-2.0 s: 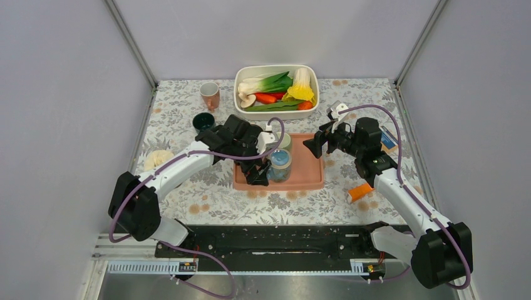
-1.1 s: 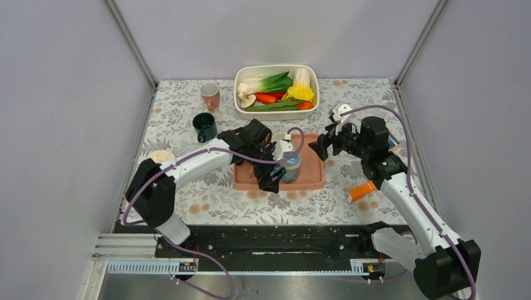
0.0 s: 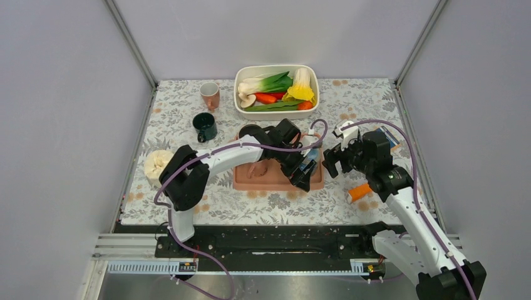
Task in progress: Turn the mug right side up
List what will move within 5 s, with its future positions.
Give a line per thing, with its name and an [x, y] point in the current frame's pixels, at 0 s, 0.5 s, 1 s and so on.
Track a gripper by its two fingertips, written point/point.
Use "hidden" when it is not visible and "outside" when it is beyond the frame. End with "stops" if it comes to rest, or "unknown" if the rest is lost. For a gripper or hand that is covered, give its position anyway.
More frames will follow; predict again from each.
blue butterfly mug: [309, 161] [309, 160] [309, 159] [308, 159] [307, 158] [305, 156] [306, 152] [307, 139] [305, 111] [302, 93] [300, 100]
robot's left gripper: [300, 177]/[309, 190] [309, 175]/[319, 188] [283, 154]/[291, 169] [238, 146]/[249, 160] [223, 147]/[237, 162] [220, 145]/[234, 159] [222, 147]/[235, 161] [225, 137]/[237, 152] [265, 115]/[272, 132] [293, 132]/[290, 140] [298, 134]/[293, 142]
robot's right gripper: [323, 162]/[341, 149] [328, 162]/[348, 150] [322, 167]/[339, 157] [309, 171]/[324, 160] [312, 168]/[323, 159] [311, 166]/[319, 160] [314, 165]/[318, 162] [315, 151]/[320, 148] [319, 107]/[324, 103] [302, 112]/[304, 110] [302, 114]/[304, 113]

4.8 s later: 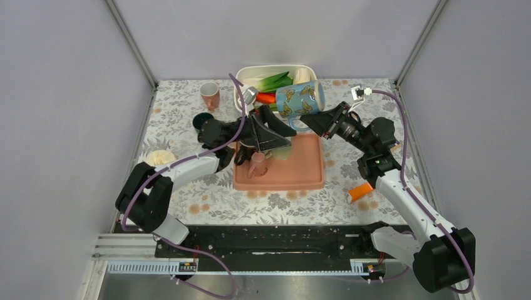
blue butterfly mug: [300, 100] [301, 99] [297, 103] [292, 107] [288, 108] [287, 107] [286, 106] [286, 105] [286, 105] [288, 106] [289, 109]
robot's right gripper: [301, 116]/[303, 115] [302, 113]/[304, 112] [298, 118]/[299, 117] [293, 122]/[295, 121] [285, 125]/[287, 124] [284, 124]/[285, 123] [284, 124]/[285, 122] [283, 123]/[284, 122] [282, 122]/[284, 121] [283, 124]/[285, 122] [284, 133]/[291, 125]

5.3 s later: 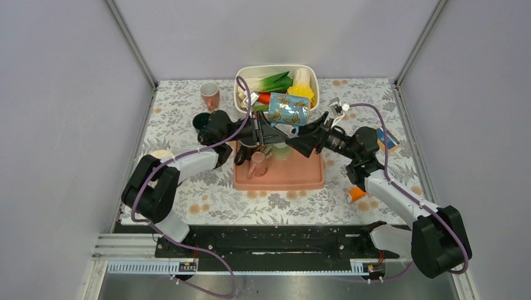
blue butterfly mug: [289, 110] [267, 112] [242, 115] [226, 118] [210, 121] [206, 130] [208, 141] [206, 149] [202, 152] [200, 154] [199, 156]
robot's left gripper: [289, 137]/[289, 138] [271, 140]/[271, 140] [244, 138]/[244, 137] [215, 134]/[215, 134] [211, 138]/[212, 137] [211, 152]/[212, 152] [208, 163]/[210, 163] [200, 167]/[203, 167] [192, 166]/[196, 167] [189, 170]/[193, 171] [188, 170]/[195, 173]
robot's right gripper: [286, 140]/[292, 129] [292, 149]/[298, 132] [292, 153]/[299, 136] [293, 156]/[301, 138] [295, 157]/[303, 139] [295, 157]/[304, 139] [296, 156]/[305, 137] stops

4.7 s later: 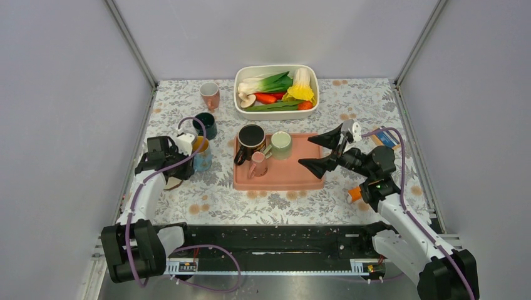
black skull mug with red interior: [251, 141] [251, 141] [251, 141] [251, 141] [251, 141] [251, 141] [252, 141] [254, 141] [252, 138] [252, 128] [269, 98]
robot's left gripper: [190, 170]/[194, 172] [186, 170]/[196, 174] [180, 164]/[196, 171] [210, 151]/[226, 168] [229, 152]/[243, 169] [231, 149]/[244, 163] [235, 146]/[246, 157] [240, 150]/[244, 153] [241, 150]/[243, 152] [237, 134]/[240, 136] [252, 106]/[256, 108]

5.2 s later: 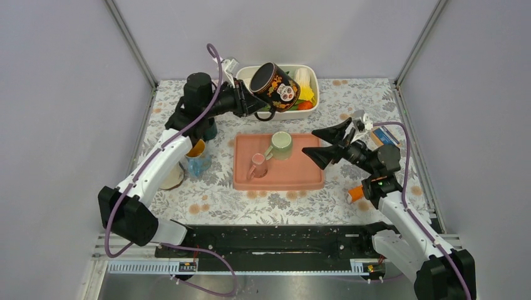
black skull mug with red interior: [275, 88] [281, 93] [278, 95] [282, 100] [283, 100] [284, 100] [285, 100] [285, 101] [286, 102] [287, 102] [292, 102]
robot's left gripper: [264, 102]/[266, 103] [273, 109]/[274, 108] [271, 112]/[271, 112] [276, 117]/[275, 117] [277, 117]/[277, 117] [279, 118]/[279, 118] [282, 120]/[282, 120] [283, 121]/[283, 122] [285, 124]/[285, 124] [288, 127]/[289, 128] [291, 132]/[292, 135]
robot's right gripper: [303, 148]/[312, 131] [301, 132]/[307, 126] [285, 129]/[288, 127] [279, 125]/[280, 124] [279, 123]/[279, 123] [281, 124]/[282, 124] [285, 121]/[285, 121] [285, 120]/[286, 120] [286, 120]/[286, 120] [290, 119]/[290, 119] [296, 118]/[297, 117]

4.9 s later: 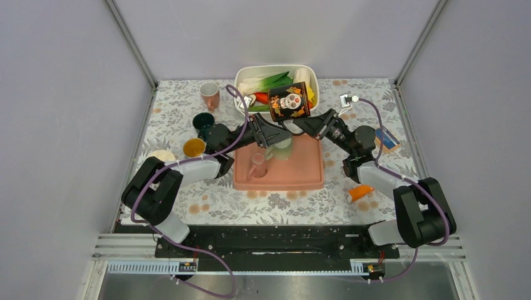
black skull mug with red interior: [289, 103] [309, 97] [333, 99] [346, 96] [345, 90] [347, 86] [344, 91] [346, 94] [349, 96] stops
robot's left gripper: [291, 131]/[292, 134] [291, 133]/[293, 137] [265, 97]/[277, 104] [219, 111]/[239, 121] [210, 134]/[228, 147] [209, 139]/[226, 151] [210, 139]/[226, 151] [211, 139]/[226, 151] [211, 139]/[226, 151] [213, 140]/[228, 152] [239, 154]/[250, 170]
robot's right gripper: [294, 119]/[295, 118] [312, 114]/[314, 114] [337, 114]/[341, 113] [348, 112]/[353, 111] [349, 104]/[353, 103] [349, 98]/[354, 97] [347, 103]/[352, 102] [353, 103]/[357, 103] [353, 106]/[357, 105] [349, 99]/[364, 96] [353, 96]/[373, 92]

